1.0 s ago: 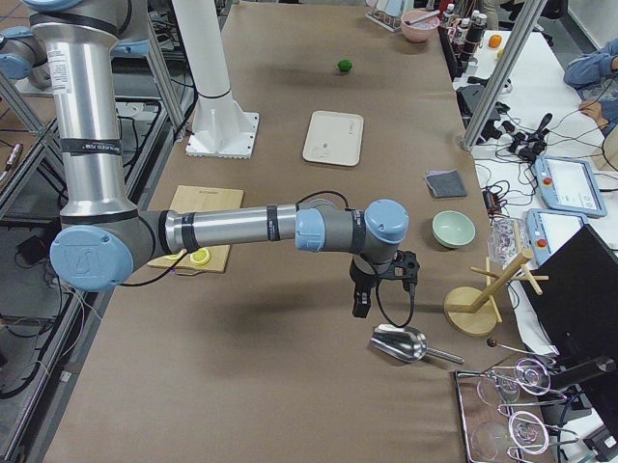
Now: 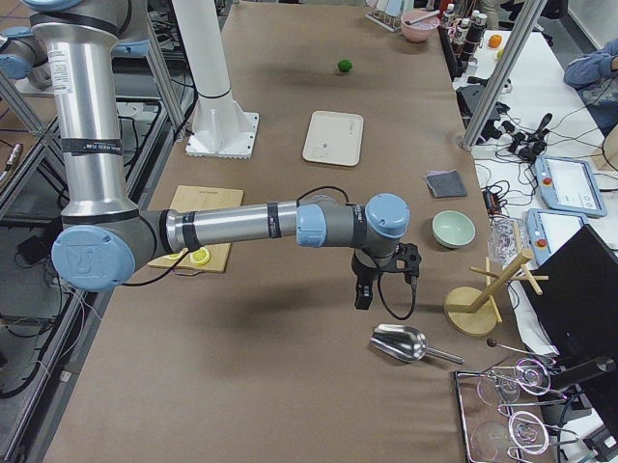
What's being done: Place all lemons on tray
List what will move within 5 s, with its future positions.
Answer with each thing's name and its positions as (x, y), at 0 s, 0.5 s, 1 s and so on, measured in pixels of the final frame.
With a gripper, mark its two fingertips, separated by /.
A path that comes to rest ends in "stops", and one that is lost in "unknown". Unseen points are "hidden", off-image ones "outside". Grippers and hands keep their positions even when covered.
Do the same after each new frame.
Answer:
yellow lemon: hidden (363, 226) (363, 226) (363, 226) (363, 226) (363, 226) (363, 226) (363, 226) (362, 226) (365, 212) (372, 189)
green lemon: (345, 66) (345, 66) (345, 66) (345, 66) (345, 66) (345, 66) (345, 66) (345, 66) (345, 66) (347, 61) (350, 54)
left gripper: outside outside outside outside outside (340, 55)/(341, 49) (338, 59)/(339, 53) (335, 66)/(337, 60) (337, 71)/(339, 64) (342, 67)/(344, 60) (348, 58)/(349, 52)
right gripper: (361, 309)/(364, 298) (371, 270)/(374, 259) (374, 246)/(376, 236) (375, 235)/(376, 225) (376, 234)/(376, 224) (377, 233)/(375, 222) (378, 233)/(374, 223) (378, 235)/(372, 224) (375, 236)/(368, 224) (377, 222)/(368, 210) (383, 197)/(374, 187)

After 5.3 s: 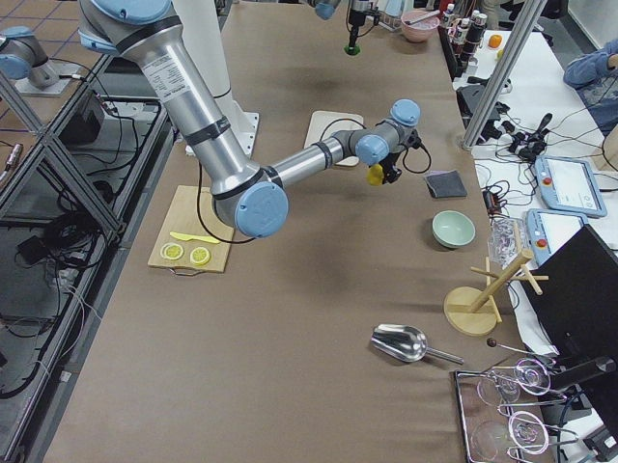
yellow lemon: (376, 175) (362, 164) (349, 154) (339, 147) stops
green lemon: (352, 49) (350, 67) (347, 85) (346, 97) hidden hidden (337, 123) stops
left gripper: (351, 52)/(352, 46) (349, 70)/(350, 64) (346, 88)/(347, 82) (343, 104)/(345, 97) (339, 114)/(340, 106) (342, 110)/(343, 103) (357, 86)/(358, 79) outside outside outside outside
right gripper: (387, 182)/(378, 174) (374, 171)/(364, 163) (361, 159)/(351, 152) (354, 151)/(343, 144) (363, 152)/(351, 144) (372, 164)/(360, 156) (383, 193)/(371, 185) (379, 230)/(369, 221) (371, 269)/(362, 259) (365, 294)/(360, 283) (361, 308)/(361, 297)

